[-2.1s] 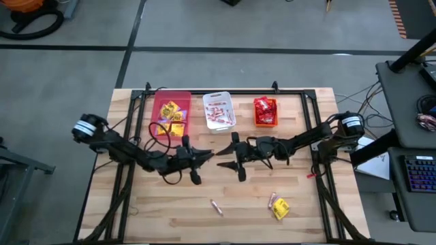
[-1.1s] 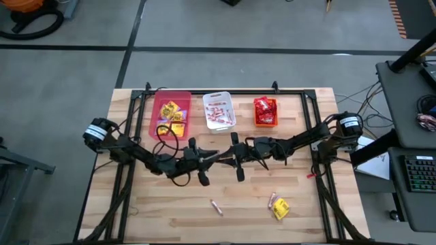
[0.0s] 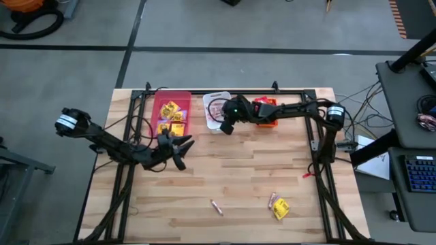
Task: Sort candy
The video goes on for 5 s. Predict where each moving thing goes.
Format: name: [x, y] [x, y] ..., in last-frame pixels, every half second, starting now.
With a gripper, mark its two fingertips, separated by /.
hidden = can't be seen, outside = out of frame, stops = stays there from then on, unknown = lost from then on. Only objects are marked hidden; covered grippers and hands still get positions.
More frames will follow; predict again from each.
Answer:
yellow candy packet: [279, 208] [279, 208] [279, 208] [279, 208] [279, 208] [279, 208] [278, 208] [278, 208] [273, 203] [258, 199] [238, 201]
robot's left gripper: [192, 137]/[194, 141] [194, 141]/[196, 145] [201, 146]/[203, 151] [206, 147]/[208, 152] [206, 147]/[208, 152] [206, 147]/[208, 152] [206, 148]/[208, 152] [206, 147]/[208, 152] [207, 149]/[209, 154] [210, 159]/[210, 164] [216, 166]/[214, 176]
robot's right gripper: [222, 114]/[224, 111] [221, 120]/[225, 113] [240, 157]/[241, 150] [274, 188]/[277, 180] [288, 198]/[288, 190] [282, 207]/[281, 199] [279, 210]/[278, 202] [278, 207]/[278, 202] [279, 202]/[279, 202] [256, 194]/[256, 194] [234, 197]/[234, 197]

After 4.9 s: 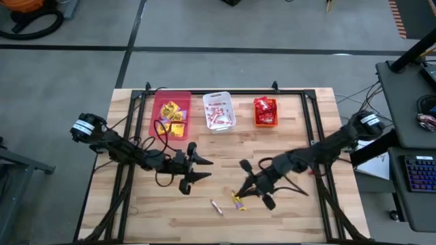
yellow candy packet: [238, 201] [235, 200] [232, 199] [229, 192] [217, 174] [194, 153] [172, 132] [168, 127] stops
robot's left gripper: [212, 164]/[211, 173] [225, 181]/[221, 192] [233, 191]/[228, 201] [228, 193]/[228, 194] [215, 162]/[215, 162] [176, 126]/[176, 126] [170, 123]/[171, 124] [175, 126]/[179, 129] [192, 144]/[195, 149] [198, 151]/[201, 157] [199, 152]/[202, 158]
robot's right gripper: [237, 197]/[237, 197] [233, 199]/[233, 198] [231, 195]/[231, 195] [228, 189]/[228, 188] [229, 164]/[228, 158] [230, 161]/[230, 155] [232, 163]/[231, 156] [234, 164]/[235, 158] [247, 182]/[246, 176] [266, 196]/[263, 190] [275, 201]/[273, 196]

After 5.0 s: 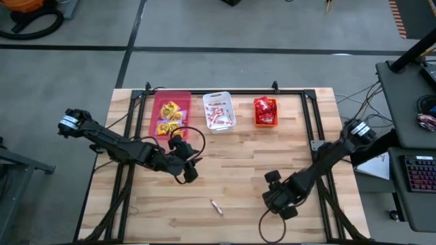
robot's left gripper: [199, 152]/[202, 158] [199, 153]/[202, 158] [203, 160]/[205, 166] [200, 171]/[202, 177] [199, 174]/[201, 180] [199, 174]/[201, 180] [202, 177]/[203, 183] [215, 198]/[214, 208] [216, 202]/[214, 211] [215, 206]/[215, 207] [214, 203]/[214, 204]
robot's right gripper: [275, 201]/[273, 196] [274, 199]/[273, 196] [263, 193]/[263, 192] [233, 131]/[233, 131] [220, 96]/[220, 96] [217, 99]/[218, 95] [225, 113]/[225, 108] [240, 143]/[239, 138] [246, 154]/[245, 148] [245, 159]/[244, 153] [236, 169]/[234, 162]

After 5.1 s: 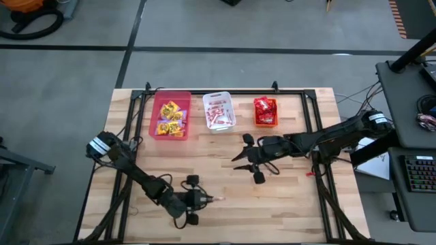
pink and white candy roll: [217, 199] [215, 185] [215, 178] [215, 175] [215, 171] [214, 168] [215, 152] [220, 117] stops
robot's left gripper: [213, 199]/[213, 200] [210, 183]/[210, 184] [210, 179]/[210, 181] [211, 176]/[211, 178] [212, 174]/[213, 175] [212, 174]/[213, 175] [207, 165]/[211, 172] [194, 151]/[198, 159] [186, 148]/[189, 155] [187, 149]/[187, 150] [179, 148]/[179, 148]
robot's right gripper: [234, 168]/[232, 161] [224, 172]/[222, 165] [218, 179]/[216, 172] [218, 179]/[216, 172] [217, 175]/[216, 171] [217, 173]/[216, 171] [216, 156]/[216, 154] [220, 107]/[221, 105] [217, 114]/[221, 107] [222, 128]/[223, 121] [247, 132]/[247, 126]

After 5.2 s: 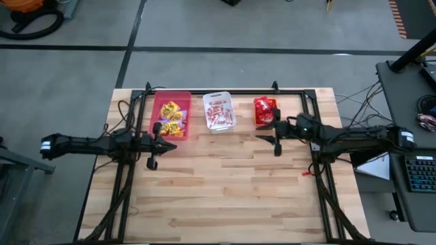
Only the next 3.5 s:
robot's left gripper: [177, 147]/[177, 147] [175, 134]/[175, 134] stops
robot's right gripper: [254, 134]/[254, 129] [270, 138]/[270, 133] [272, 139]/[271, 135] [274, 142]/[274, 139] [274, 143]/[274, 140] stops

